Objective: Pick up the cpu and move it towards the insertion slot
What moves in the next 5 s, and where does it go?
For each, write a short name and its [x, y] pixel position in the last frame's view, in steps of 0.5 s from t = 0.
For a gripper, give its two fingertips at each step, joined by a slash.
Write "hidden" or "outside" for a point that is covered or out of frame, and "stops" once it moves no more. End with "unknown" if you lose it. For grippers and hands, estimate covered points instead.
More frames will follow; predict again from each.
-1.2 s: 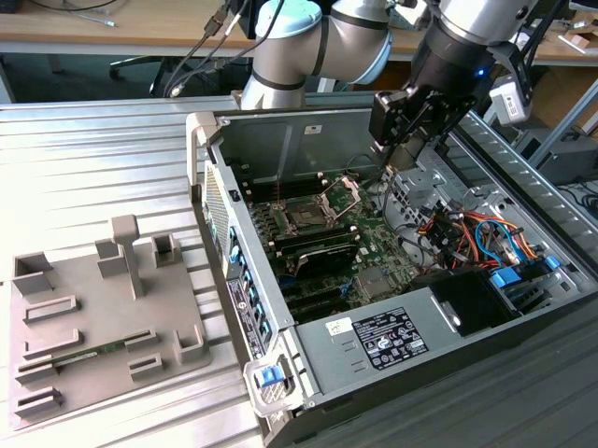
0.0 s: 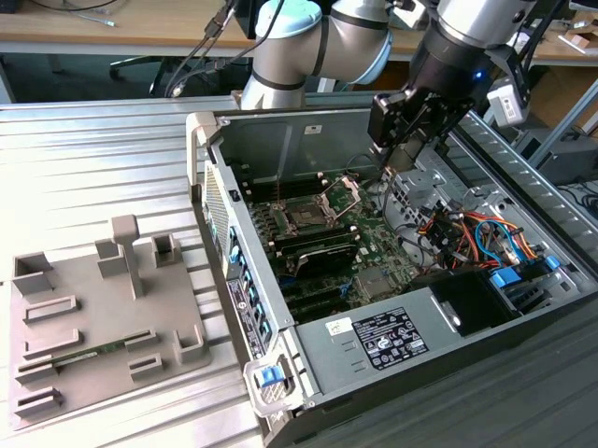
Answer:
square metallic CPU: [404, 157] [403, 158] [402, 159] [401, 160] [401, 161] [400, 161] [399, 162] [398, 163] [394, 164] [391, 165] [389, 165]
black two-finger gripper: [382, 163]/[417, 158] [381, 164]/[416, 159] [381, 165]/[415, 160] [380, 166]/[415, 161] [379, 167]/[414, 162] [379, 168]/[413, 162] [378, 168]/[413, 163] [378, 169]/[411, 164] [374, 170]/[407, 165] [370, 172]/[404, 166] [369, 172]/[402, 166]

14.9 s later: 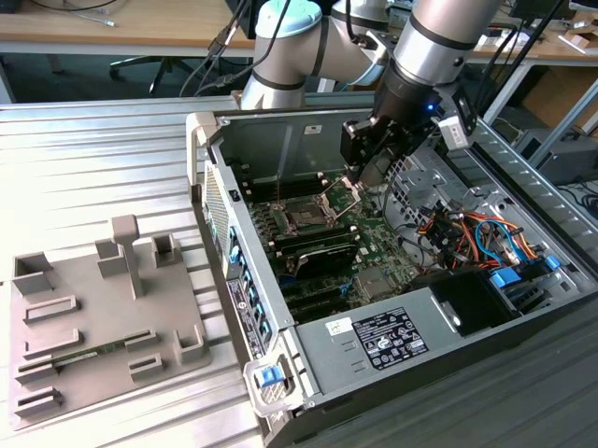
square metallic CPU: [373, 172] [372, 172] [371, 173] [370, 173] [369, 173] [367, 172] [364, 170] [362, 165] stops
black two-finger gripper: [353, 178]/[386, 173] [353, 179]/[385, 173] [352, 179]/[384, 174] [350, 179]/[383, 174] [350, 180]/[382, 174] [348, 179]/[381, 173] [345, 176]/[378, 171] [342, 172]/[376, 166] stops

